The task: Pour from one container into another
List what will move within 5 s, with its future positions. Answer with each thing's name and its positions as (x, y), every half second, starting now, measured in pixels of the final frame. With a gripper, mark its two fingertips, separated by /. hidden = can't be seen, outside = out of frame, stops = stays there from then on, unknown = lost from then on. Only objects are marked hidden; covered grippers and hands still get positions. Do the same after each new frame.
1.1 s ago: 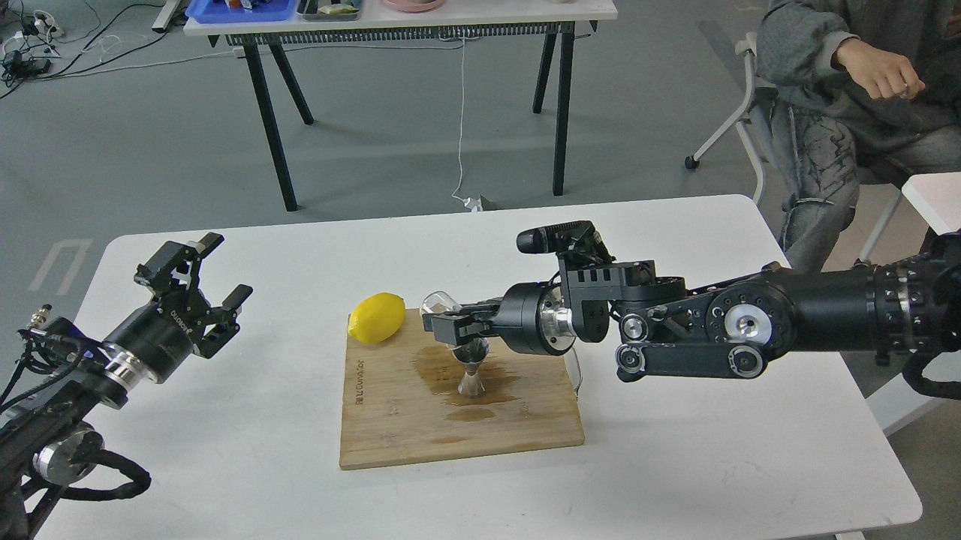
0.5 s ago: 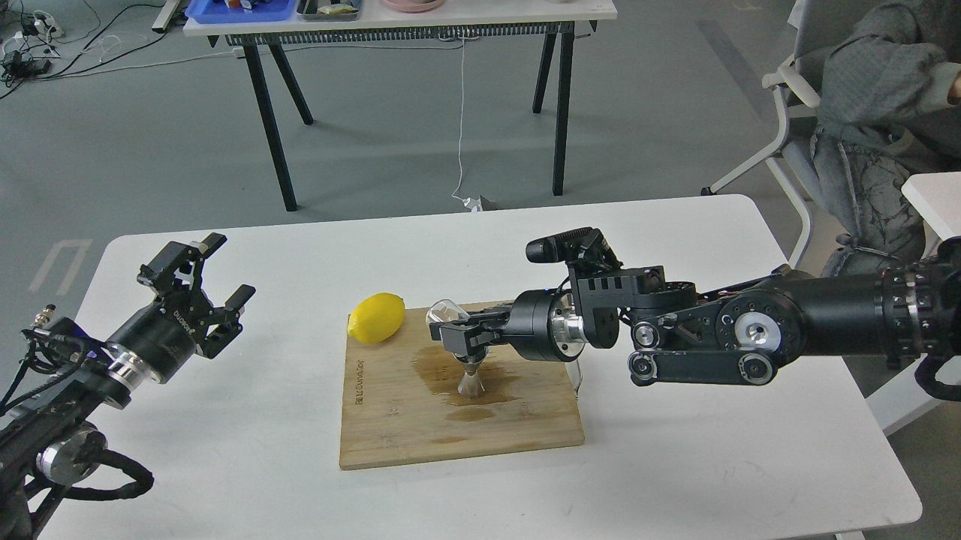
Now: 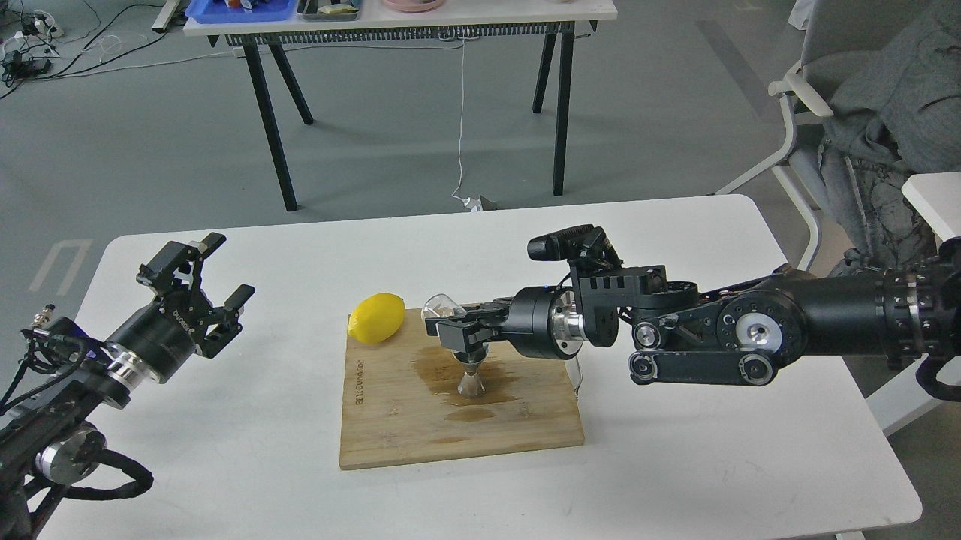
small clear glass cup: (444, 316) (450, 324) (453, 285) (514, 149) (600, 234) (687, 319) (710, 339) (719, 344) stops
robot's right gripper: (442, 327)/(461, 321) (444, 337)/(463, 334) (436, 303)/(455, 304) (522, 112)/(511, 139) (734, 214)/(710, 216) (708, 330)/(686, 330) (708, 337)/(686, 336) (717, 343)/(694, 341) (721, 349)/(692, 346) (722, 350)/(688, 347) (733, 351)/(681, 348)

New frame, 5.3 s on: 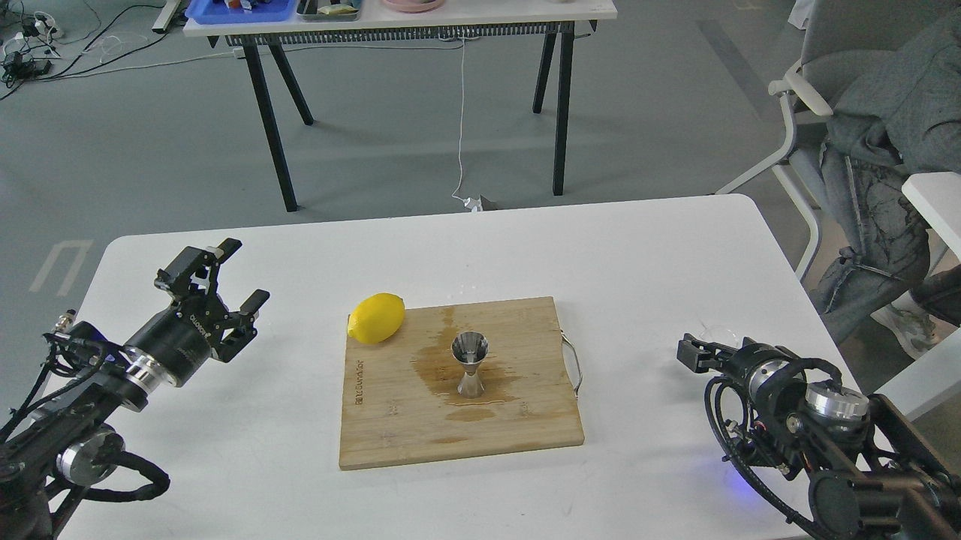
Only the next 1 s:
robot's right gripper: (734, 347)/(680, 343) (743, 321)/(687, 318) (738, 149)/(677, 184)

